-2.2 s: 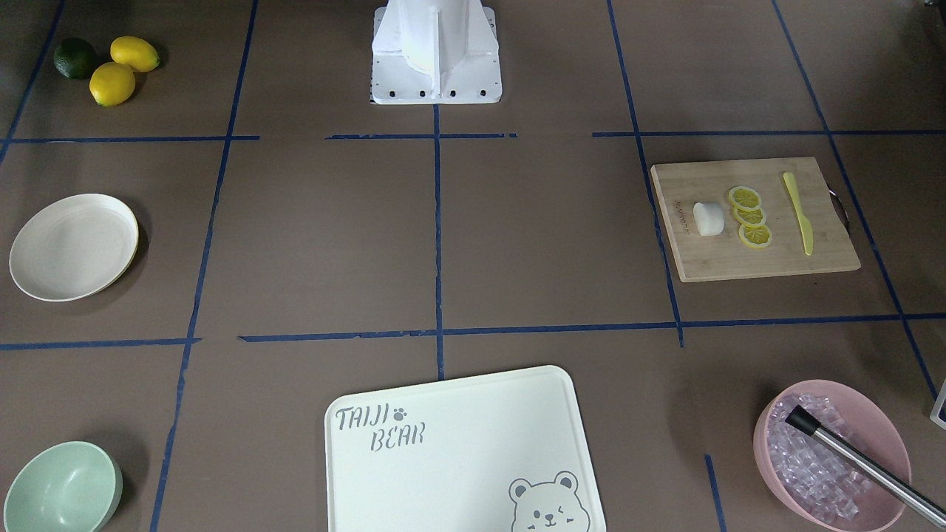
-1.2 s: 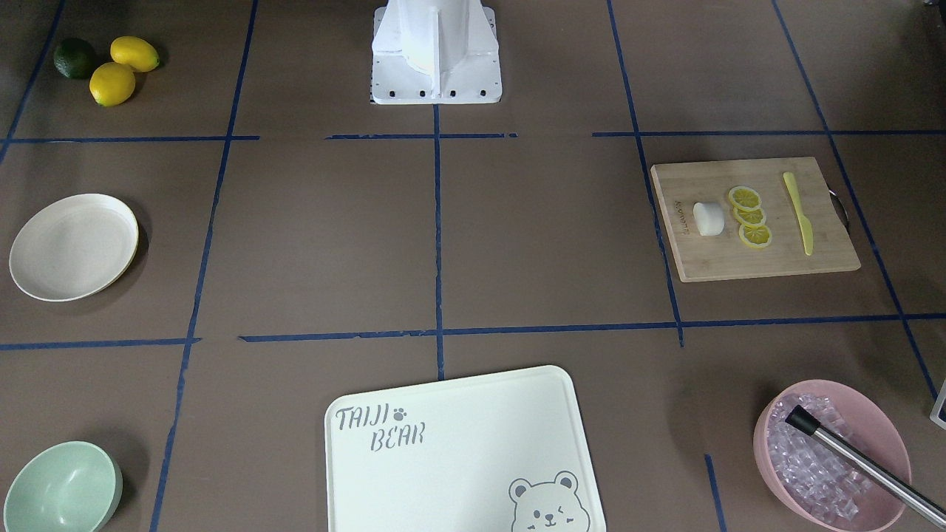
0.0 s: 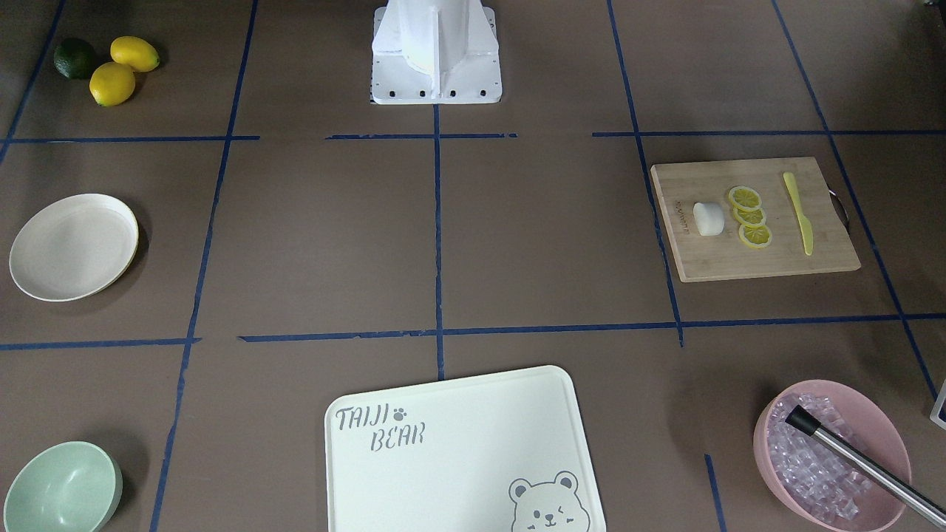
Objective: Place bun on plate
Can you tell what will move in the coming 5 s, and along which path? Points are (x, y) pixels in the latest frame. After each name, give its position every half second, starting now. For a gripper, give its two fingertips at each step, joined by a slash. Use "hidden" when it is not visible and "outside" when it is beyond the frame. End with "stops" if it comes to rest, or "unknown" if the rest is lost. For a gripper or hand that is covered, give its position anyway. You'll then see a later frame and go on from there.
white round plate: (74, 247) (74, 247) (74, 247) (74, 247) (74, 247) (74, 247) (74, 247) (87, 246) (109, 246) (130, 245) (226, 251)
robot's right gripper: outside outside (37, 240)/outside (44, 240)/outside (43, 241)/outside (45, 245)/(2, 246) (46, 248)/(4, 249) (39, 250)/(19, 250) (42, 241)/(38, 242) (71, 233)/(69, 233) (242, 245)/(239, 246)

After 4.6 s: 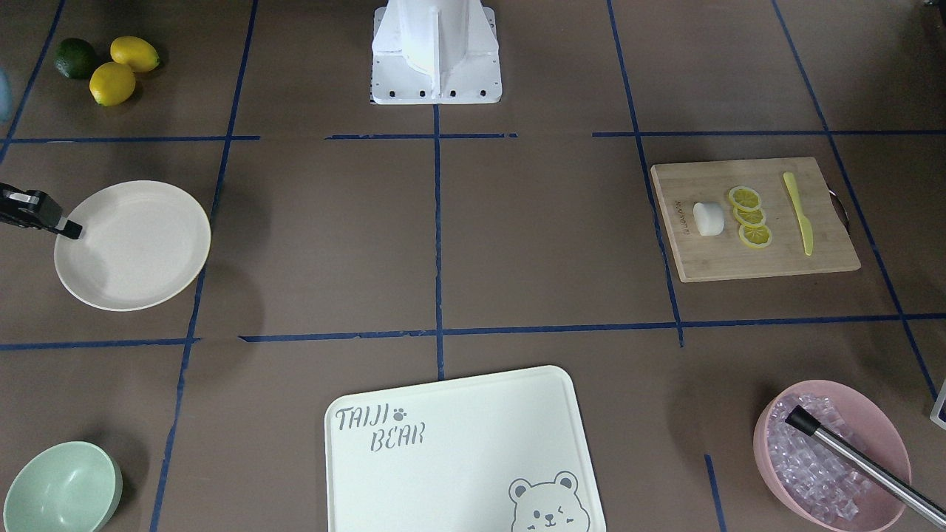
white round plate: (133, 245) (240, 252) (315, 246) (386, 239) (431, 235) (435, 234) stops
robot's left gripper: outside outside outside outside outside outside outside outside/(945, 170) (858, 202)/(809, 197) (763, 219)/(714, 217) (745, 222)/(696, 222)
robot's right gripper: (82, 234)/(80, 234) (267, 246)/(265, 246) (360, 237)/(358, 237) (376, 229)/(373, 229) (380, 229)/(378, 229) (387, 228)/(385, 228) (395, 226)/(383, 227) (378, 232)/(337, 234) (259, 253)/(215, 252) (89, 238)/(28, 244) outside

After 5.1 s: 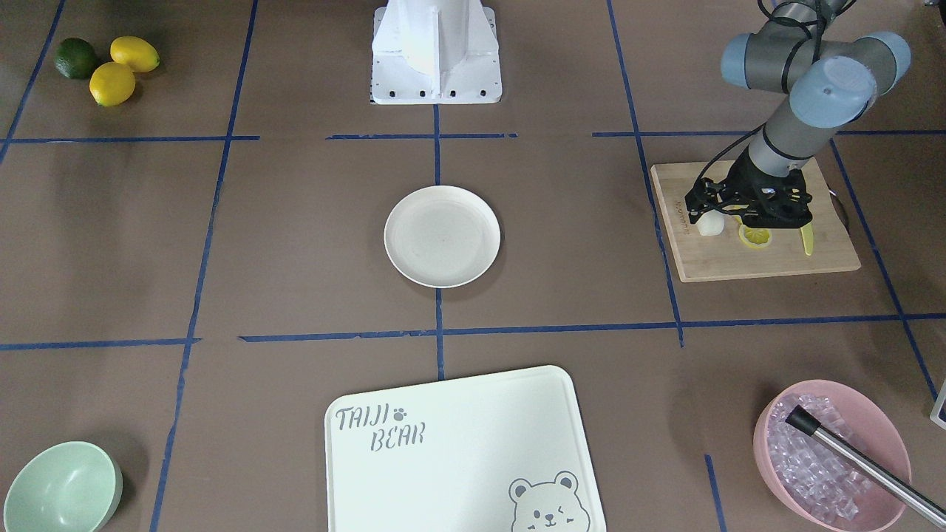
small white bun: (709, 219) (709, 219) (709, 219) (681, 213) (644, 206) (575, 212) (499, 221) (448, 227) stops
robot's left gripper: (741, 221)/(693, 220) (730, 217)/(683, 217) (725, 219)/(687, 219) (702, 217)/(692, 217) (655, 207)/(644, 206) (536, 194)/(525, 194) (459, 225)/(448, 225) (450, 231)/(438, 231) (449, 228)/(435, 229) stops

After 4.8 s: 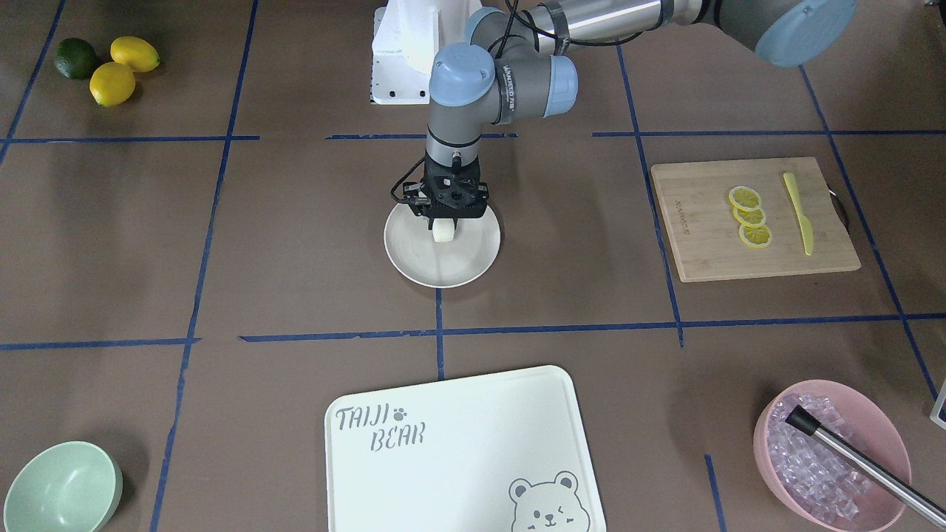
robot's left gripper: (452, 228)/(431, 228) (461, 225)/(421, 226) (504, 227)/(453, 226) (652, 208)/(598, 203) (844, 191)/(785, 180) outside/(933, 171) outside outside outside outside outside

